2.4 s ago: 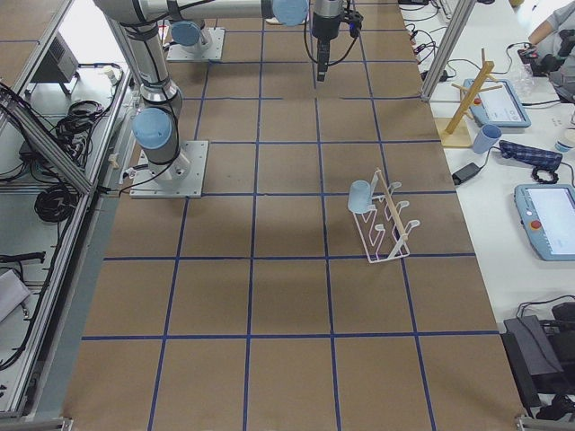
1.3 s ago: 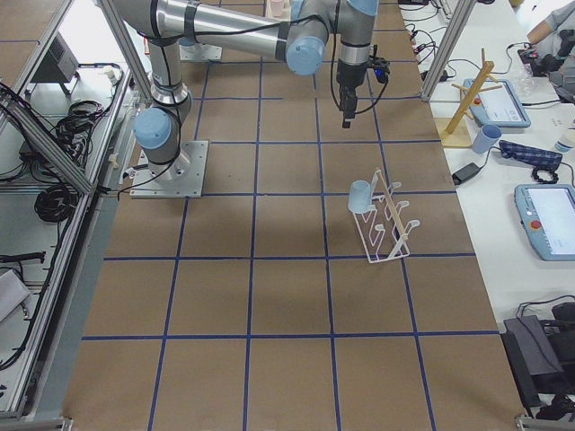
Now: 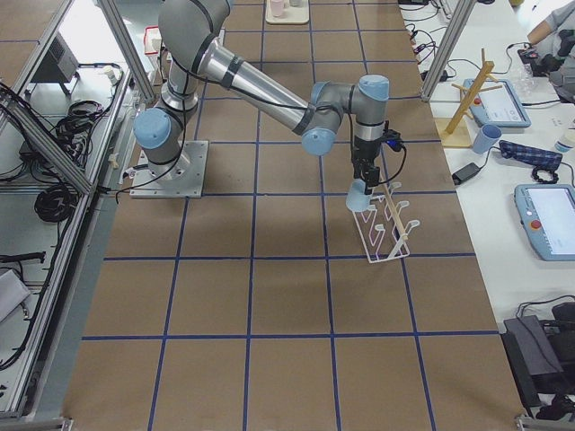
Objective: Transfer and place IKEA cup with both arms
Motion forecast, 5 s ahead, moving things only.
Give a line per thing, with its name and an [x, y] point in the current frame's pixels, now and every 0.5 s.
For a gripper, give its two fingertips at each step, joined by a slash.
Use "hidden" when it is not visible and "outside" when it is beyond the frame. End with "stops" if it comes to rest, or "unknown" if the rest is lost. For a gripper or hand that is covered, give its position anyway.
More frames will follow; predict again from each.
light blue cup: [358, 196] [360, 197] [360, 198] [360, 198] [360, 198] [361, 196] [363, 189] [365, 181] [360, 157] [350, 113] [347, 65]
robot's right gripper: [358, 179]/[368, 194] [359, 180]/[370, 195] [356, 185]/[366, 202] [349, 187]/[360, 204] [353, 187]/[363, 203] [355, 188]/[364, 202] [359, 188]/[367, 199] [362, 177]/[370, 189] [359, 152]/[367, 165] [341, 91]/[346, 109] [341, 39]/[343, 61]

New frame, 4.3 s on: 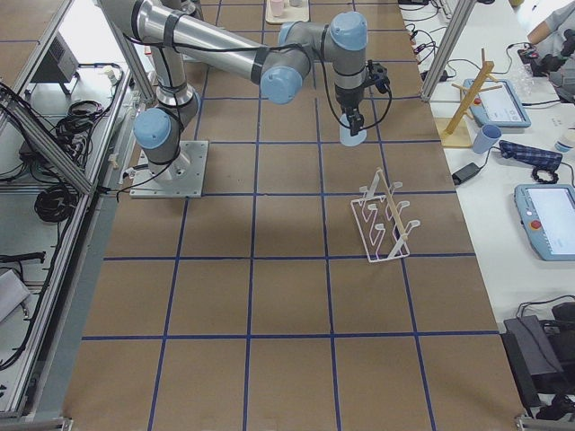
light blue cup: [351, 130] [348, 82] [345, 34] [338, 13] [330, 9] [322, 5] [316, 3] [315, 2] [313, 2] hidden hidden
robot's left gripper: outside outside outside outside outside outside outside [314, 1]/outside outside outside outside
robot's right gripper: [346, 115]/[353, 131] [340, 53]/[343, 74] [338, 22]/[339, 43] [332, 1]/[332, 21] outside/[325, 13] outside/[319, 16] outside/[315, 16] outside/[313, 11] outside/[313, 14] outside/[314, 16] outside/[324, 26]

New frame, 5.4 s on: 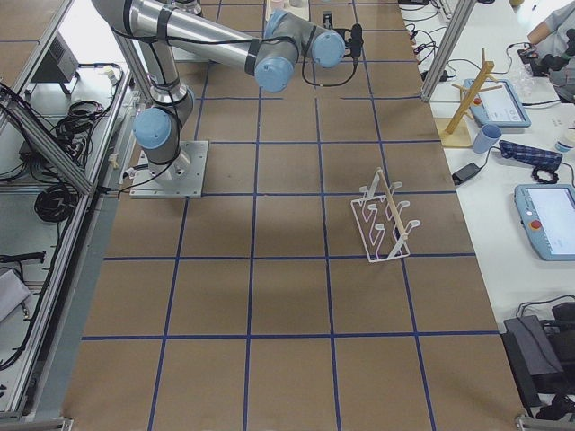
robot's left gripper: outside outside [327, 2]/[327, 2] outside outside outside [301, 4]/[301, 4] [296, 8]/[296, 8] [295, 6]/[294, 9] outside outside
robot's right gripper: [327, 25]/[327, 54] [324, 78]/[326, 104] [327, 79]/[329, 100] [332, 69]/[334, 88] [331, 66]/[329, 84] [325, 60]/[324, 79] stops

